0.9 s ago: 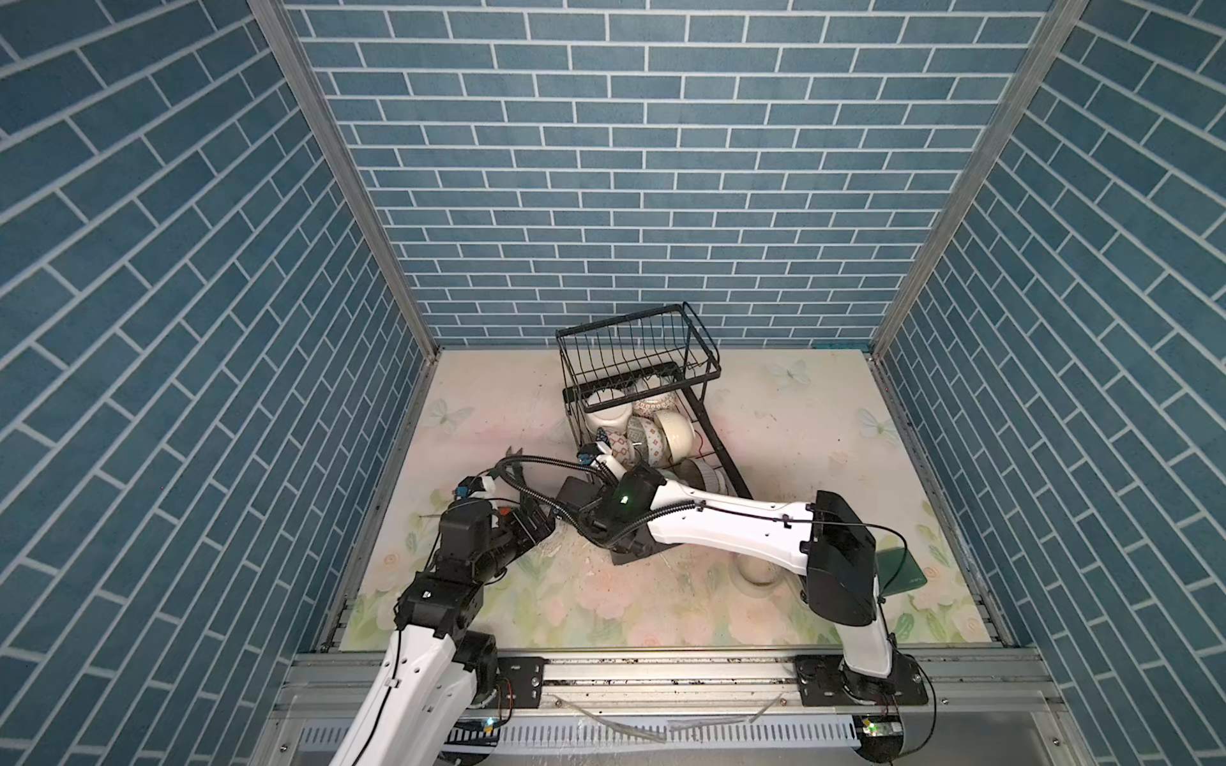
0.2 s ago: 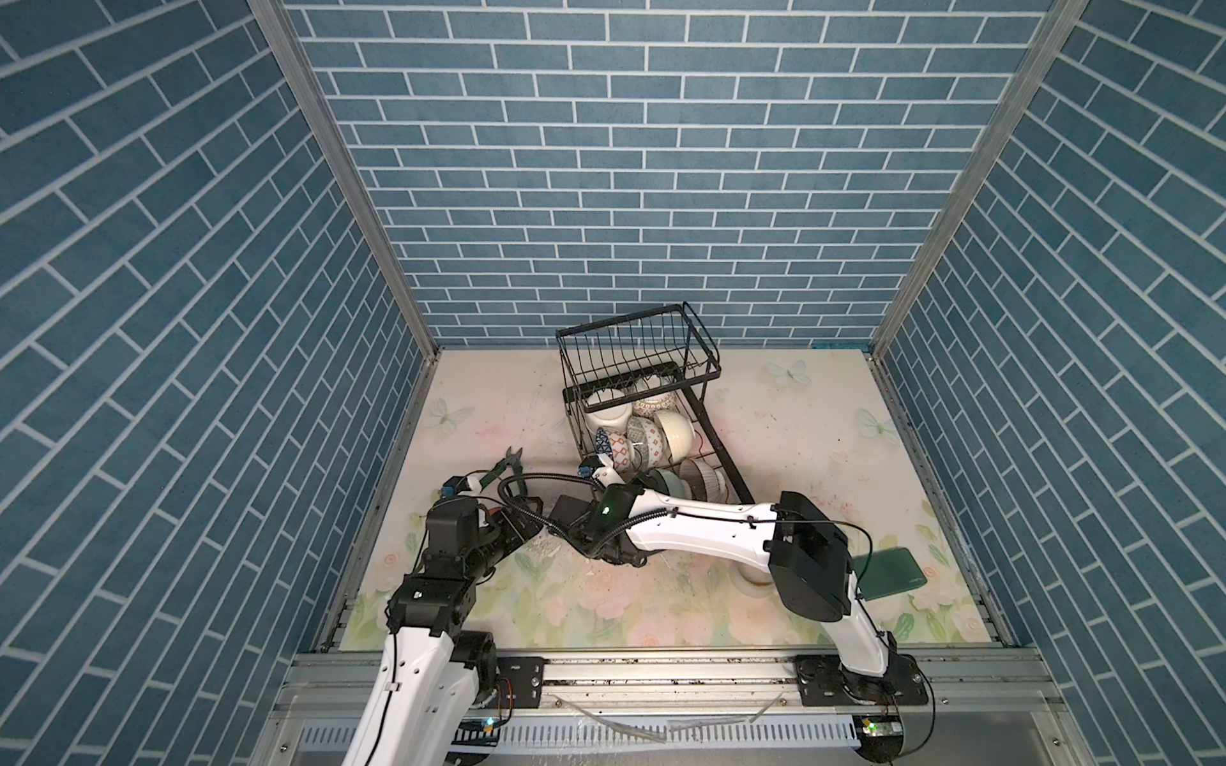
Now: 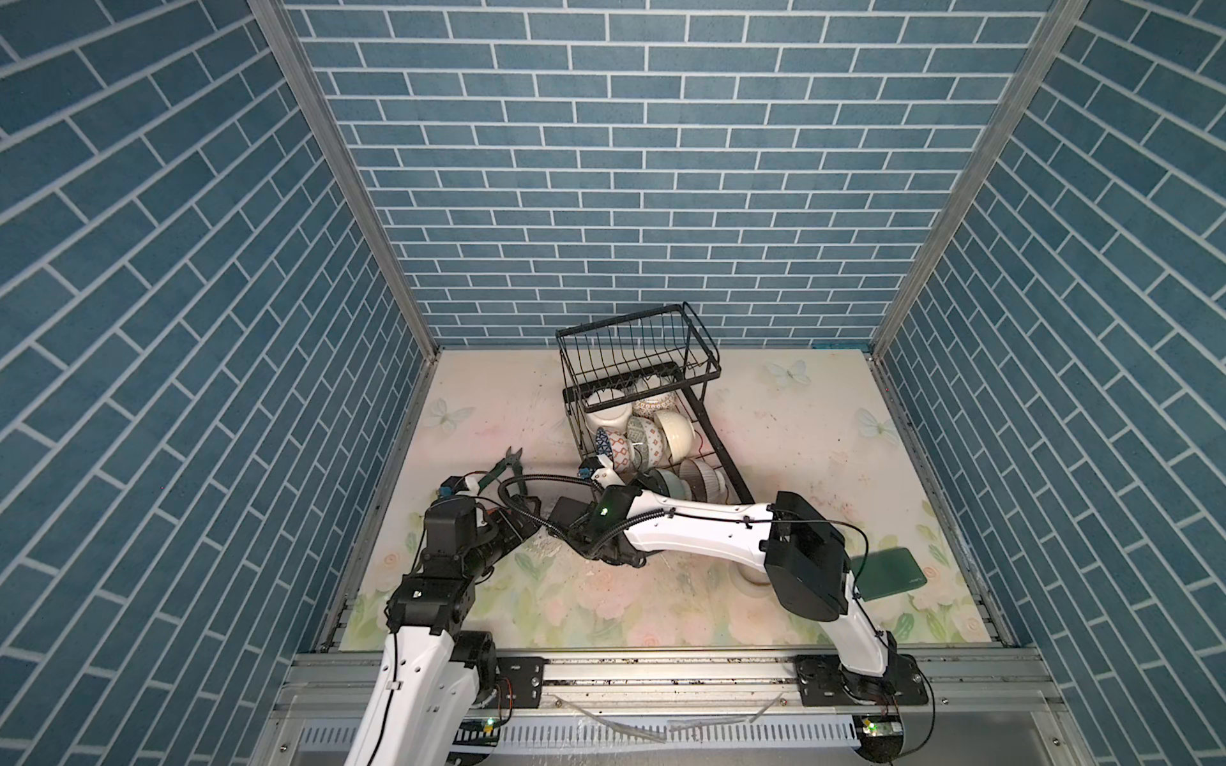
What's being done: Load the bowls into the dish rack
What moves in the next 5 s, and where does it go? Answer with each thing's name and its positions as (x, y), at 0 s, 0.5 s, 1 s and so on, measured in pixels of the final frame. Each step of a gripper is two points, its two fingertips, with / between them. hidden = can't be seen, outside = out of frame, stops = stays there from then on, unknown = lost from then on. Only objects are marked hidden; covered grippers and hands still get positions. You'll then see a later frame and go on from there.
robot's right gripper: (650, 481)/(652, 480) (648, 476)/(649, 475) (644, 473)/(644, 472) (634, 476)/(635, 475) (637, 476)/(638, 475) (641, 470)/(642, 468) (640, 475)/(641, 474) (639, 478)/(640, 477) (635, 483)/(638, 479) (630, 496)/(640, 483) (624, 494)/(643, 473)

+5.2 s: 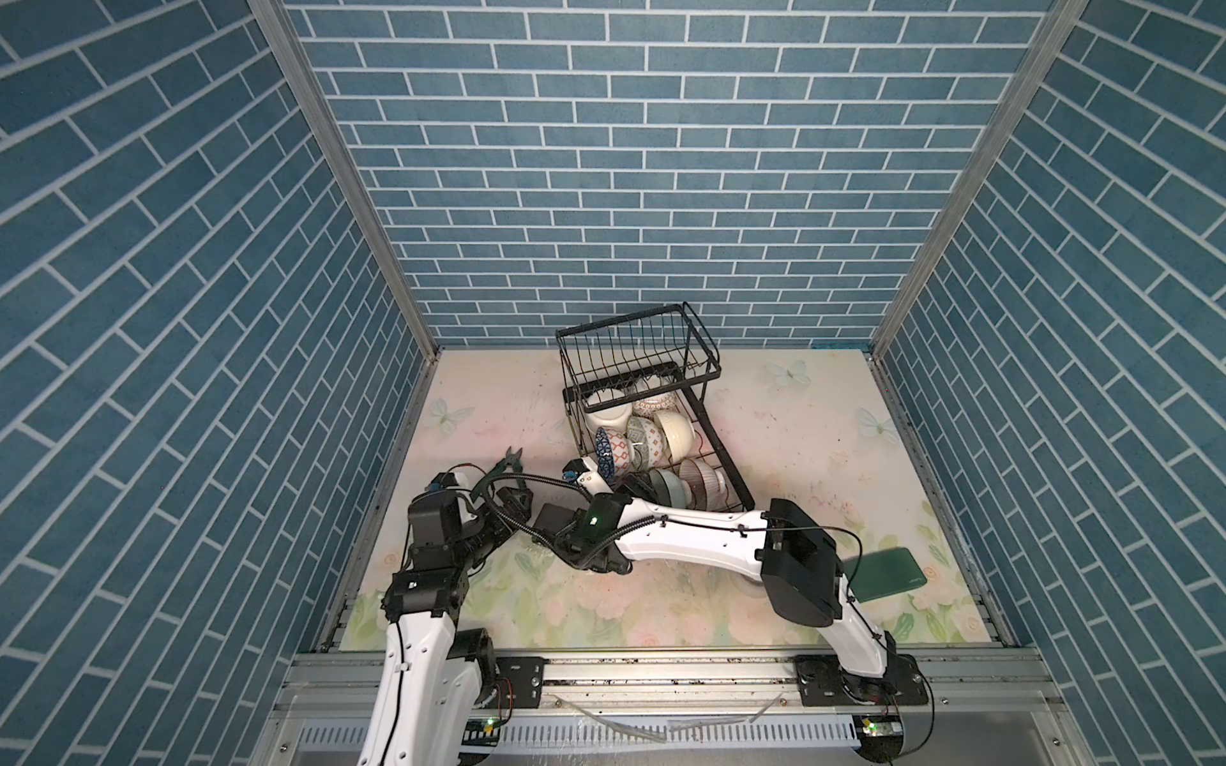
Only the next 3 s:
robot's left gripper: (499, 522)/(530, 493) (496, 516)/(528, 486) (462, 496)/(504, 466) (457, 491)/(505, 471) (460, 465)/(510, 454) (467, 454)/(515, 449) (468, 455)/(516, 451)
robot's right gripper: (622, 495)/(644, 473) (611, 491)/(640, 469) (708, 448)/(748, 437) (814, 444)/(857, 449) (835, 463)/(879, 473) (819, 456)/(867, 464) (821, 452)/(869, 460)

